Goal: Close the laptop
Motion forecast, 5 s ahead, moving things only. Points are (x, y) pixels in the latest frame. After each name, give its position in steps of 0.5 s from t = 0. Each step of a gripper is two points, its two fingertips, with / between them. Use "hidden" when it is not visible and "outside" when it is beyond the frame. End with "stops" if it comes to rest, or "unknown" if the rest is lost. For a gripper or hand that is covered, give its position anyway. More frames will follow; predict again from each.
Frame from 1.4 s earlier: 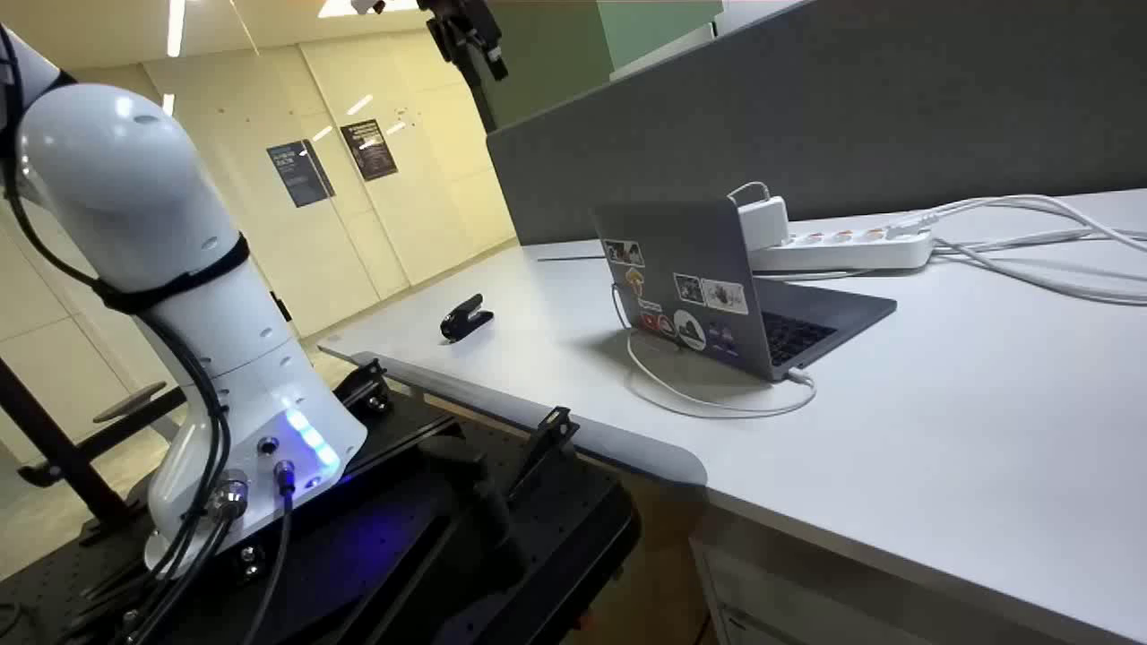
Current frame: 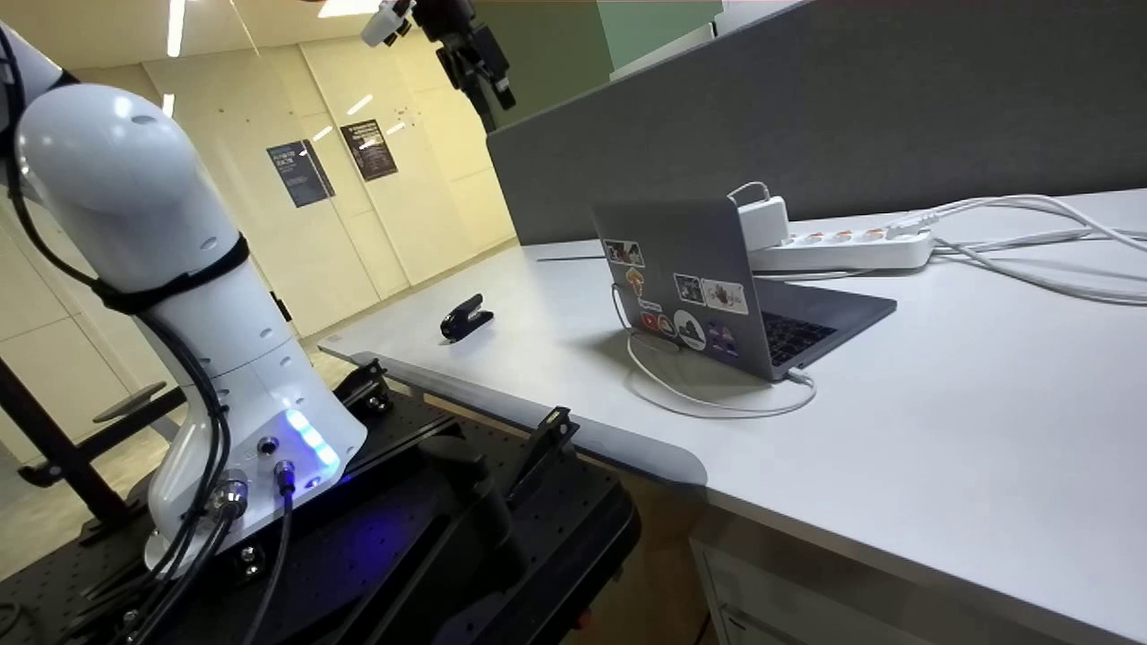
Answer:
gripper: (511, 106)/(487, 111) (528, 172)/(503, 166) (564, 212)/(537, 201) (569, 214)/(541, 202) (601, 222)/(575, 212) (624, 236)/(600, 224) (650, 221)/(620, 214) (677, 206)/(638, 207) (690, 207)/(649, 208) (702, 216)/(661, 218) (748, 204)/(704, 210)

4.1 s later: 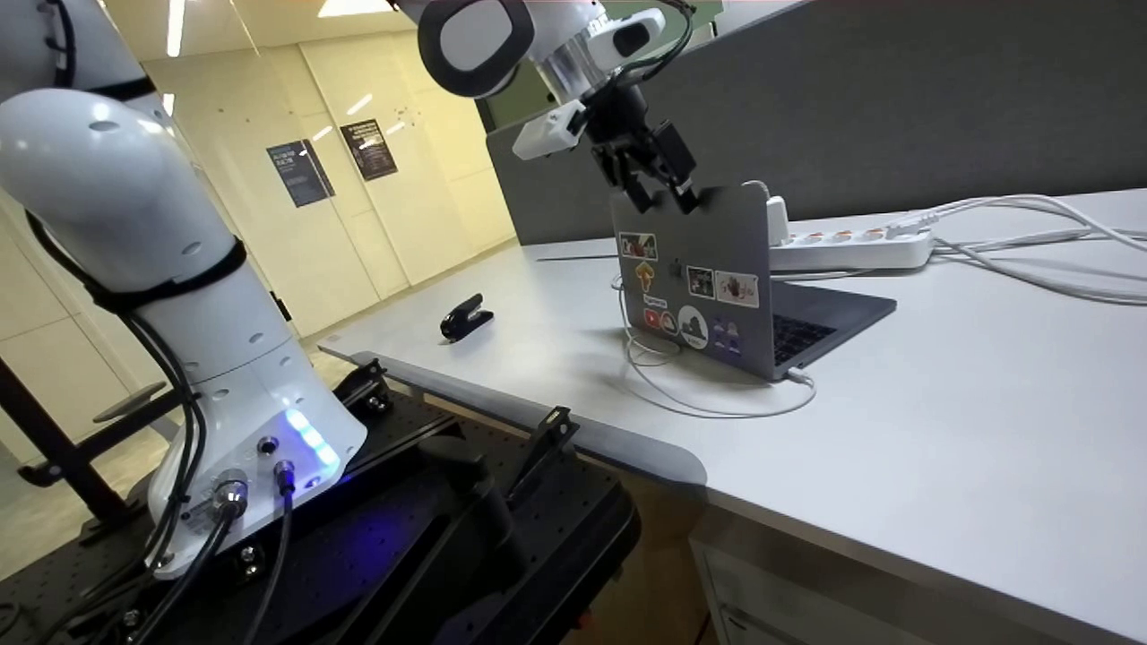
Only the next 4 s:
gray laptop with stickers: (731, 290) (740, 292) (748, 293) (757, 297) (762, 310) (763, 318) stops
gripper: (690, 207)/(649, 208) (708, 216)/(666, 219) (753, 204)/(709, 210) (783, 240)/(737, 241) (814, 272)/(765, 267) (842, 294)/(792, 284) (859, 317)/(808, 302) (865, 326)/(814, 309) (849, 248)/(798, 239)

